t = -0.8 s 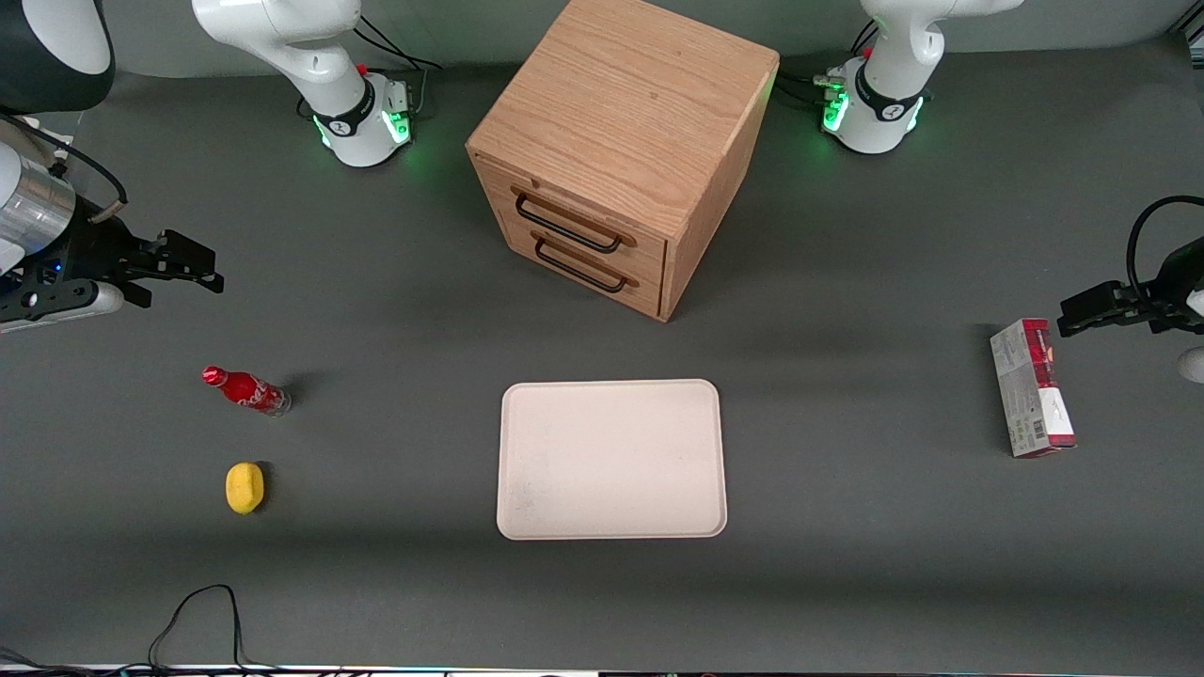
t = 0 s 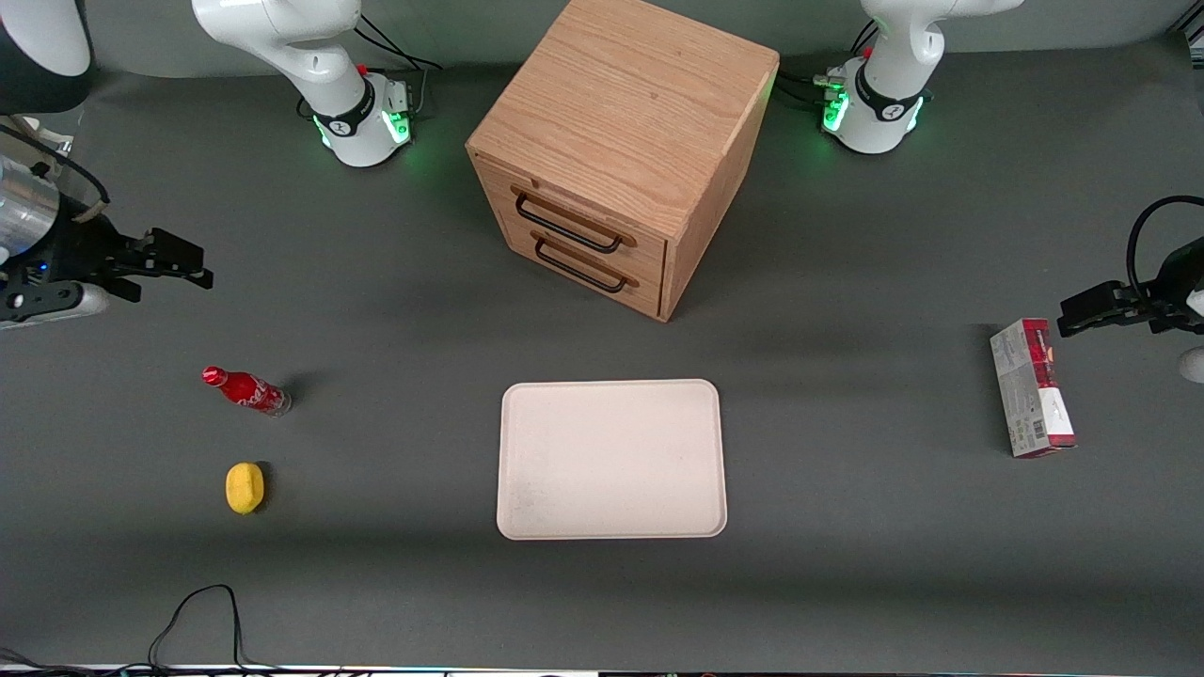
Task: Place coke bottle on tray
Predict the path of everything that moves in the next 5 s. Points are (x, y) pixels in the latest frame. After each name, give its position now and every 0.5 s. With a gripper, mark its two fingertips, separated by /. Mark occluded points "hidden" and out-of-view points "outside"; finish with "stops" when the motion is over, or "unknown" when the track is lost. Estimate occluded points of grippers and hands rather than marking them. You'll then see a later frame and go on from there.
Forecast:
red coke bottle: (248, 391) (248, 391) (248, 391) (248, 391) (248, 391) (248, 391) (248, 391) (248, 387) (278, 393) (316, 401) (381, 426)
gripper: (142, 295)/(208, 283) (18, 315)/(91, 302) (49, 330)/(117, 316) (132, 385)/(192, 374) (187, 391)/(242, 380) (189, 389)/(242, 379) (203, 378)/(230, 373) (207, 375)/(225, 372) (132, 344)/(153, 340) (156, 339)/(179, 338) (340, 415)/(361, 420)

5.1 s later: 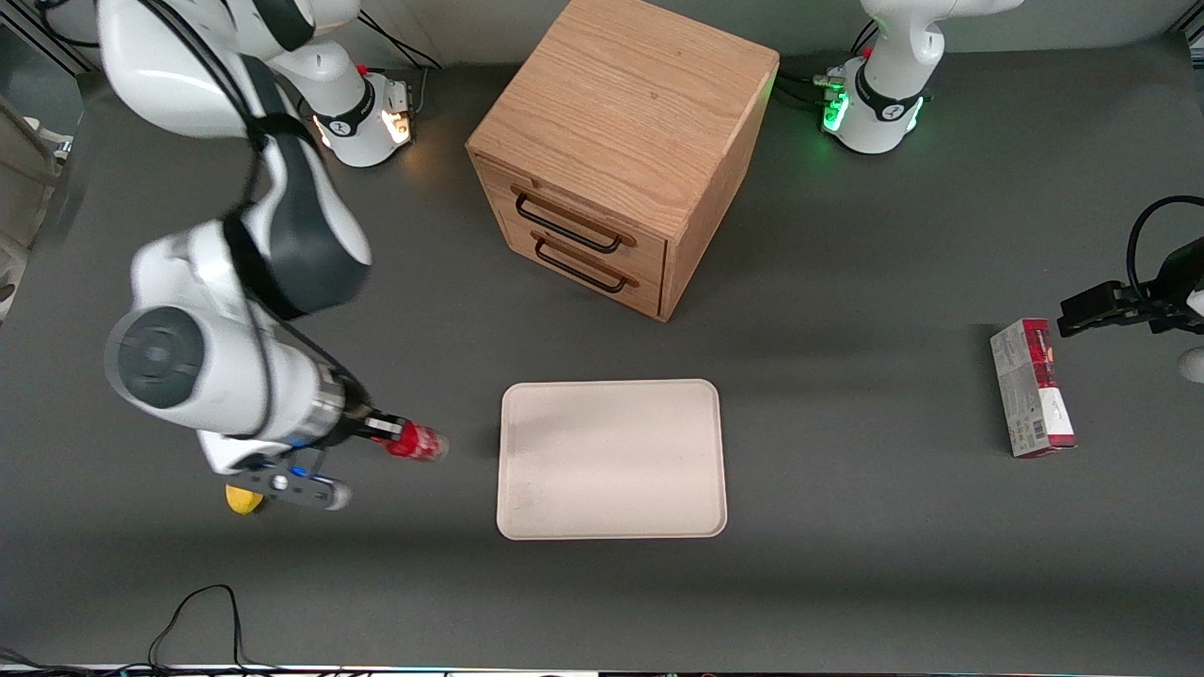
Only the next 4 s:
red coke bottle: (410, 440) (475, 477) (501, 489) (508, 491) (516, 493) stops
gripper: (371, 425)/(391, 430) (448, 460)/(466, 466) (476, 468)/(495, 474) (484, 468)/(502, 474) (487, 470)/(515, 479) (440, 456)/(498, 474) (259, 385)/(322, 389) (180, 303)/(244, 300) (179, 295)/(246, 290)

